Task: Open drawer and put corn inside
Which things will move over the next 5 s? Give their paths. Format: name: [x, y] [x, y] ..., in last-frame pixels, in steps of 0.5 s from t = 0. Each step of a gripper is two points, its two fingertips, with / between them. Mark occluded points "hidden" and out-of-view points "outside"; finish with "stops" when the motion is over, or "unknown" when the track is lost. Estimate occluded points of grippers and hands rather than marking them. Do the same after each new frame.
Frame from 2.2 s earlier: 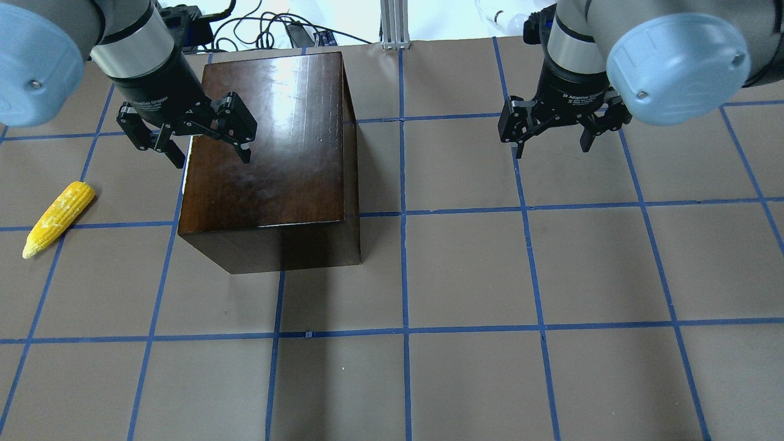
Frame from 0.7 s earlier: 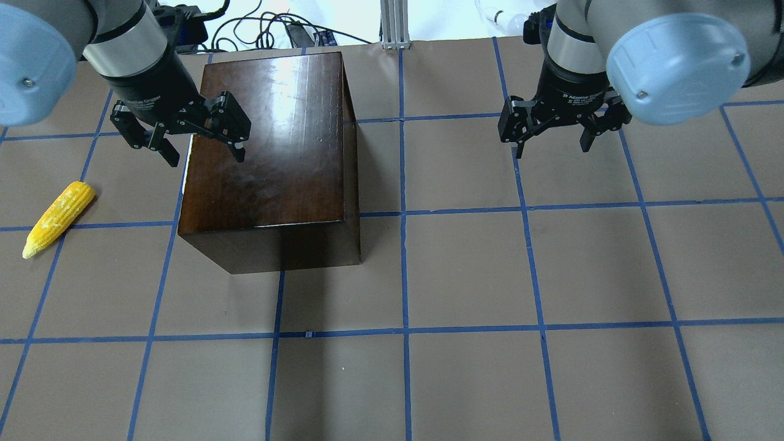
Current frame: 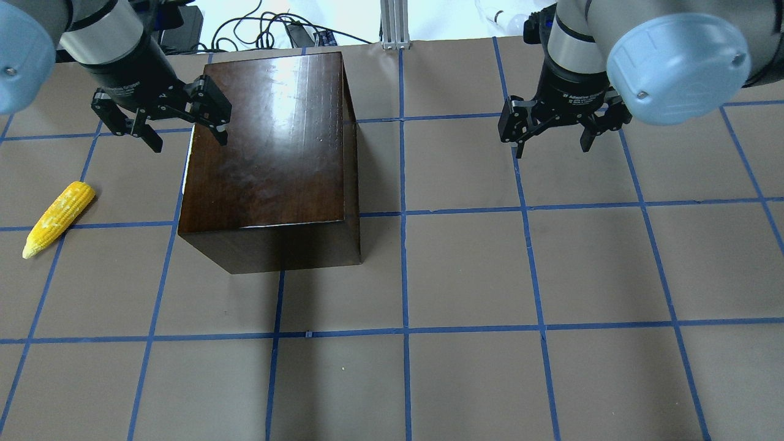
robot's left gripper: [164, 148]/[223, 140] [97, 125]/[153, 112] [84, 126]/[126, 115] [119, 140]/[154, 130] [152, 152]/[181, 140] [170, 161]/[196, 147] [180, 175]/[205, 160] [179, 176]/[205, 162] [177, 175]/[203, 161] [164, 173]/[190, 158] [155, 175]/[182, 161]

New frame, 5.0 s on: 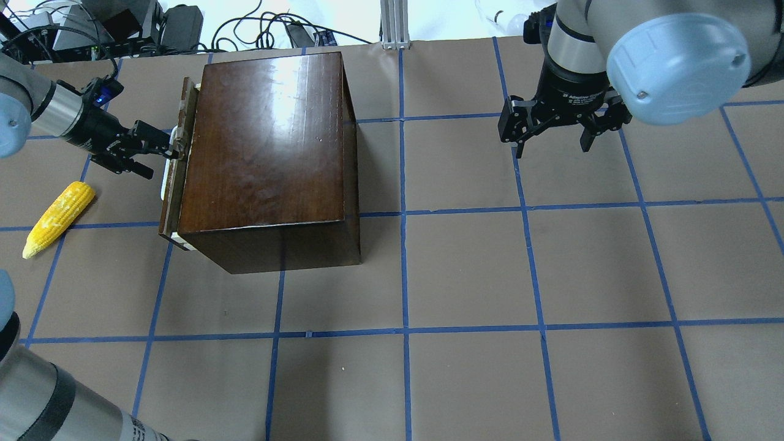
wooden drawer: [241, 162] [239, 162] [236, 162] [231, 162] [221, 163] [213, 164] [205, 165] [198, 166] [192, 167] stops
robot's left gripper: [155, 175]/[182, 161] [152, 173]/[180, 160] [149, 171]/[177, 158] [142, 172]/[170, 158] [131, 174]/[160, 160] [124, 175]/[152, 162] [116, 177]/[144, 166] [108, 175]/[136, 164] [96, 174]/[125, 164] [39, 154]/[72, 144] outside/[12, 157]

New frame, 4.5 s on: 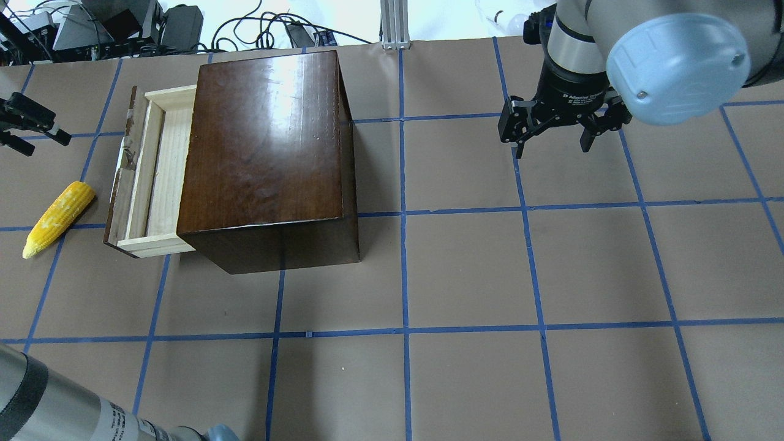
yellow corn cob: [59, 218] [59, 218] [59, 218] [59, 218] [59, 218] [59, 218] [58, 217] [58, 216] [45, 185] [30, 150] [44, 127]
robot's left gripper: [34, 153]/[67, 143] outside/[8, 159] outside/[2, 184] outside/[28, 207] [17, 203]/[45, 219] [31, 208]/[58, 222] [46, 209]/[72, 223] [58, 212]/[70, 219] [41, 183]/[54, 189] [30, 147]/[40, 150] [41, 118]/[53, 120]

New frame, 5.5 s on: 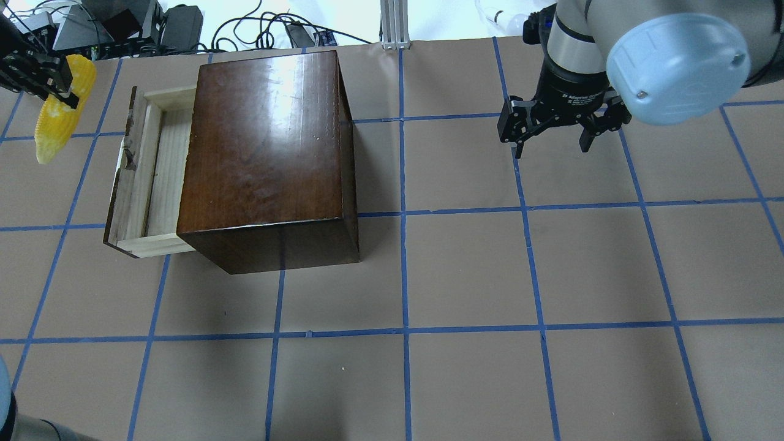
yellow corn cob: [64, 107] [110, 104] [132, 118] [148, 140] [160, 143] [174, 146] [179, 148] stops
robot's left gripper: [62, 104]/[76, 104] [109, 102]/[123, 99] [128, 116]/[141, 112] [146, 139]/[158, 136] [163, 141]/[174, 138] [178, 145]/[187, 142] [165, 146]/[195, 136] [142, 132]/[184, 119] [117, 112]/[165, 102] [144, 100]/[199, 97] [166, 114]/[224, 111]

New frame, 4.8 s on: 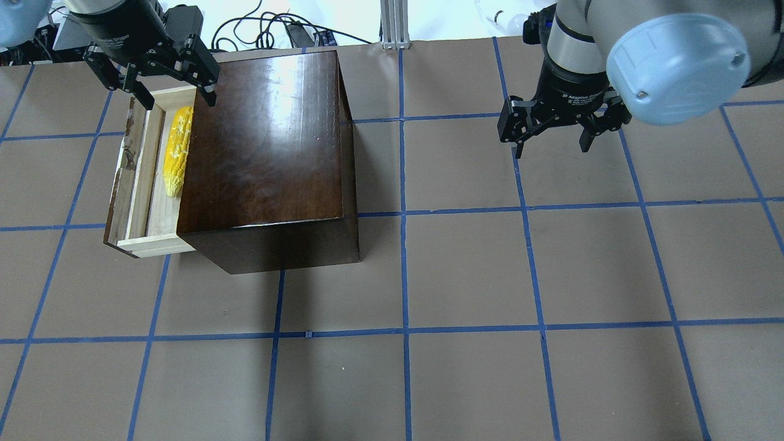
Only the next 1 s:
robot's left gripper: [156, 106]/[213, 102] [180, 130]/[238, 128] [184, 148]/[243, 147]

